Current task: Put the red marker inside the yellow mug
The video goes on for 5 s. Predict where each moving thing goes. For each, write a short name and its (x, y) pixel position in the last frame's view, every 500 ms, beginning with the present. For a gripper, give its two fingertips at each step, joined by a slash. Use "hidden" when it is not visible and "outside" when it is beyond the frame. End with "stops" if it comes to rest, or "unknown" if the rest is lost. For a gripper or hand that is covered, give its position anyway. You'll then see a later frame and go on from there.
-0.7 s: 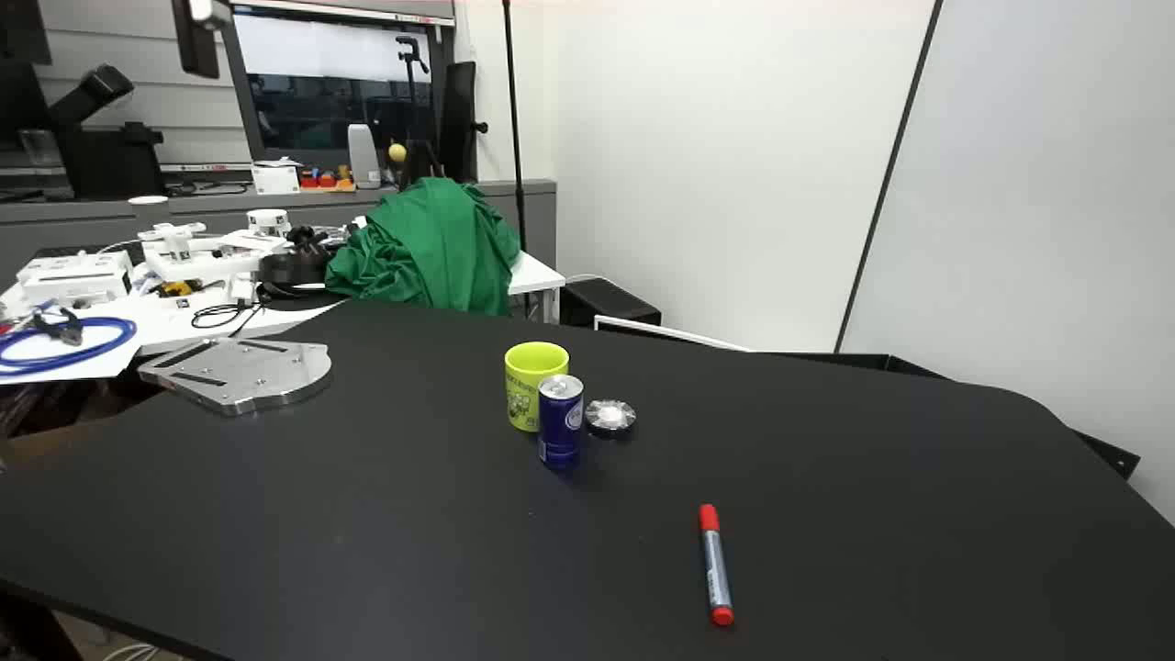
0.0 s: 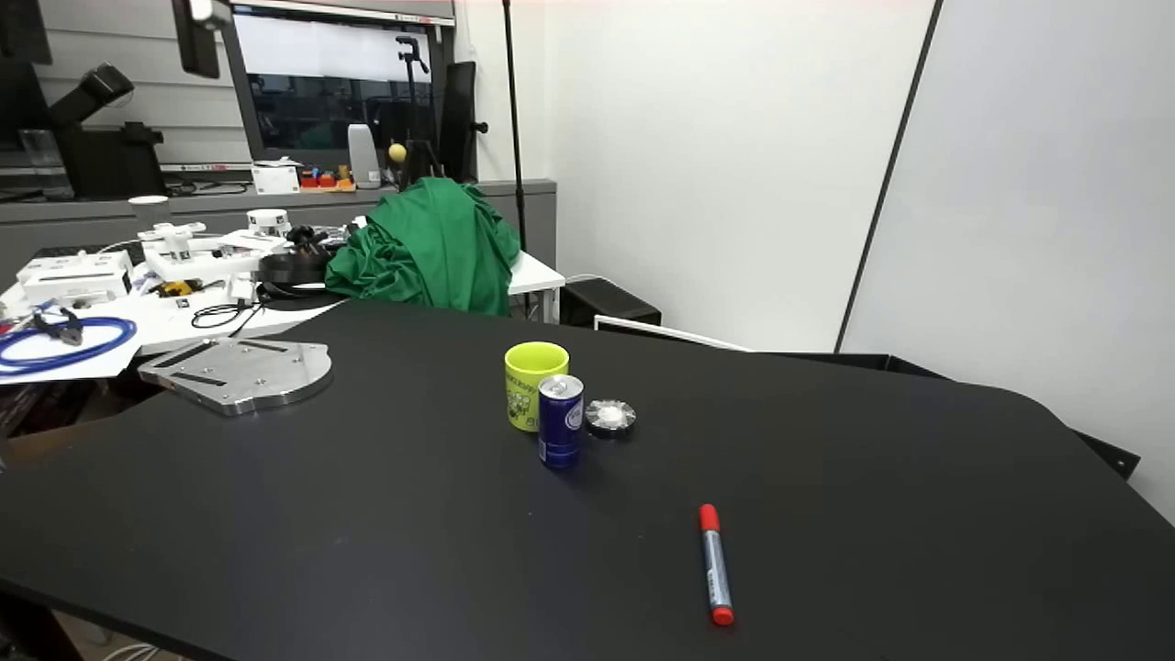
gripper: (200, 71)/(41, 58) (359, 43)/(211, 52) outside/(484, 12) (790, 47)/(664, 49) (839, 216)/(727, 216) (841, 312)/(734, 307) (838, 309)/(732, 305) (779, 424)/(679, 416) (765, 513)/(669, 503) (778, 542)/(687, 532) (750, 551)/(692, 544)

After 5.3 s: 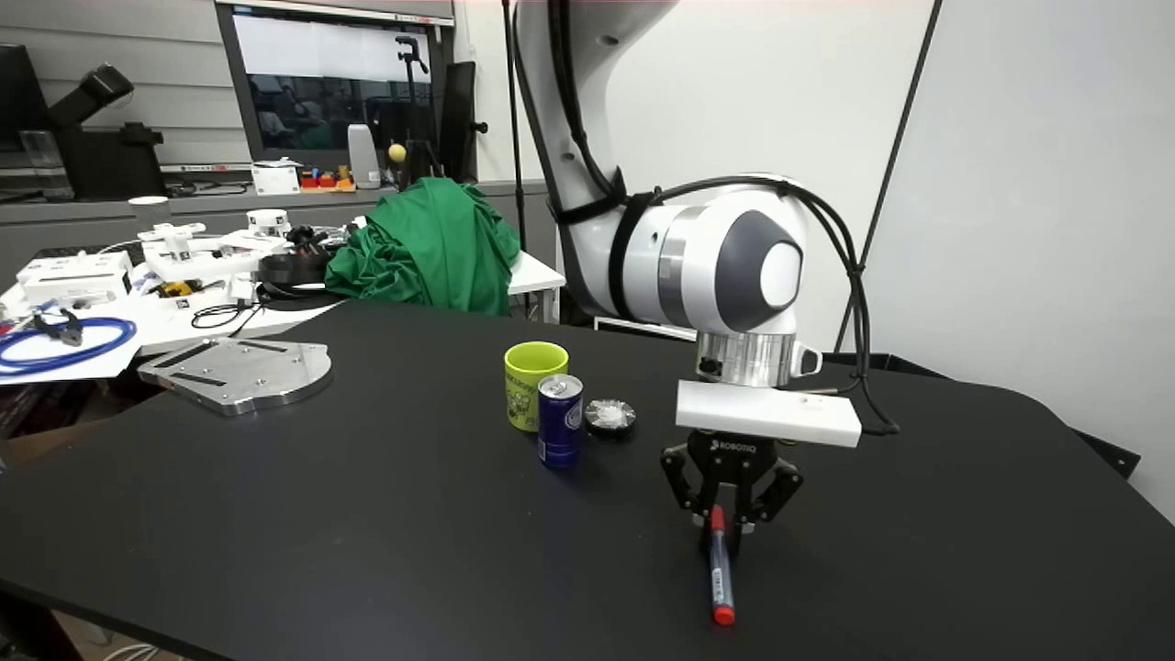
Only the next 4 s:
red marker: (720, 566) (711, 530) (703, 494) (618, 359) (577, 291) (542, 273) (530, 301) (530, 372) (532, 389)
gripper: (736, 548)/(707, 544) (771, 561)/(750, 553) (722, 500)/(704, 488) (631, 376)/(621, 365) (576, 293)/(574, 284) (546, 292)/(548, 284) (531, 323)/(534, 315) (524, 347)/(531, 332) (544, 293)/(554, 260)

